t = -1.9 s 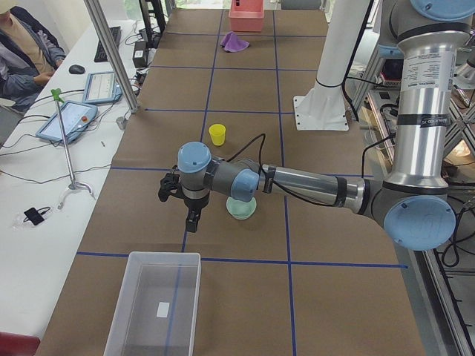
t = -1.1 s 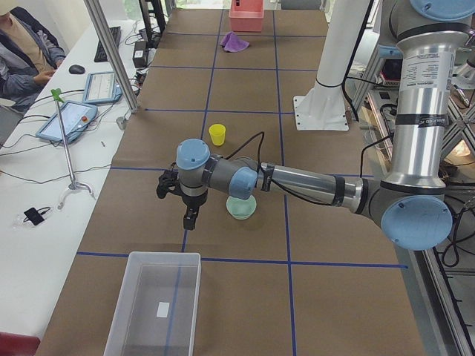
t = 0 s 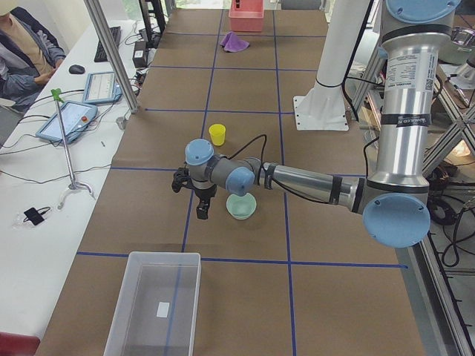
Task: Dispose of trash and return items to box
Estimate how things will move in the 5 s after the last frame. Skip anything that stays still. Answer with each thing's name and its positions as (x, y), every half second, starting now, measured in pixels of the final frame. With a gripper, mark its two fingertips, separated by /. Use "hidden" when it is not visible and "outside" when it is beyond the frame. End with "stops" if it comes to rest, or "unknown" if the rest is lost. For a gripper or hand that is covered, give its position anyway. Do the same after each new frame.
pale green bowl: (241, 205) (241, 205) (241, 205) (241, 205) hidden hidden hidden (163, 269) (167, 287) (172, 305) (175, 317)
robot's left gripper: (206, 218)/(213, 198) (213, 226)/(221, 207) (220, 228)/(228, 209) (224, 226)/(231, 211) (233, 211)/(234, 210) (218, 204)/(218, 203) (185, 238)/(185, 237) (158, 281)/(158, 280) (166, 313)/(166, 312) (171, 324)/(171, 322) (150, 314)/(153, 293)

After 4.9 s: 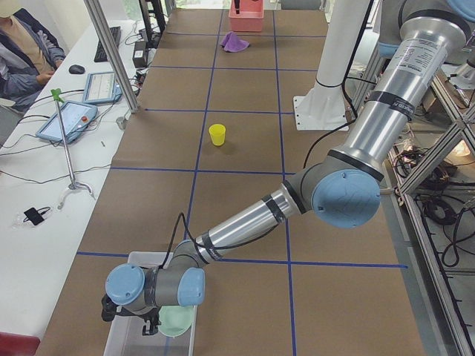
yellow cup: (217, 134) (217, 134) (217, 134) (217, 134) (217, 134) (217, 134) (217, 134) (217, 134) (217, 134) (210, 128) (203, 122)
robot's left gripper: (159, 324)/(162, 307) (139, 266)/(142, 247) (165, 190)/(166, 176) (193, 157)/(192, 145) (211, 145)/(209, 134) (226, 141)/(224, 131) (222, 142)/(220, 133) (220, 143)/(218, 134) (218, 144)/(216, 136) (215, 137)/(215, 136) (203, 127)/(203, 127)
robot's right gripper: (238, 17)/(238, 11) (238, 17)/(238, 11) (236, 22)/(237, 16) (231, 35)/(232, 29) (230, 40)/(232, 35) (229, 33)/(229, 33) (227, 6)/(227, 6) outside (228, 3)/outside (228, 17)/(228, 11) (229, 32)/(229, 26)

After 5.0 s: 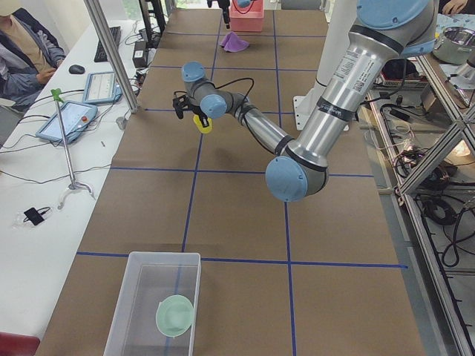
yellow cup: (203, 122) (184, 146) (165, 170) (148, 198) (146, 248) (148, 268) (152, 274) (156, 272) stops
purple cloth: (234, 42) (233, 43) (233, 43) (232, 40) (229, 16) hidden hidden hidden hidden (254, 2) (253, 7)
robot's left gripper: (203, 127)/(203, 127) (183, 135)/(183, 135) (163, 154)/(163, 154) (140, 208)/(140, 208) (136, 259)/(136, 258) (141, 283)/(141, 282) (147, 282)/(147, 281) (152, 279)/(152, 279) (147, 270)/(150, 263) (129, 240)/(137, 215) (135, 205)/(142, 180)
robot's right gripper: (229, 32)/(229, 26) (231, 41)/(231, 35) (232, 43)/(232, 40) (230, 40)/(230, 39) (227, 18)/(227, 17) outside outside outside outside outside outside

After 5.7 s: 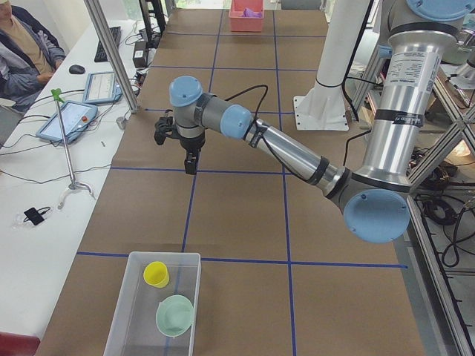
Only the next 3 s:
robot's left gripper: (191, 173)/(196, 151) (211, 202)/(220, 182) (223, 211)/(231, 189) (224, 214)/(232, 192) (223, 217)/(230, 195) (219, 225)/(225, 202) (218, 231)/(224, 207)
robot's right gripper: outside outside outside outside outside outside (238, 4)/outside

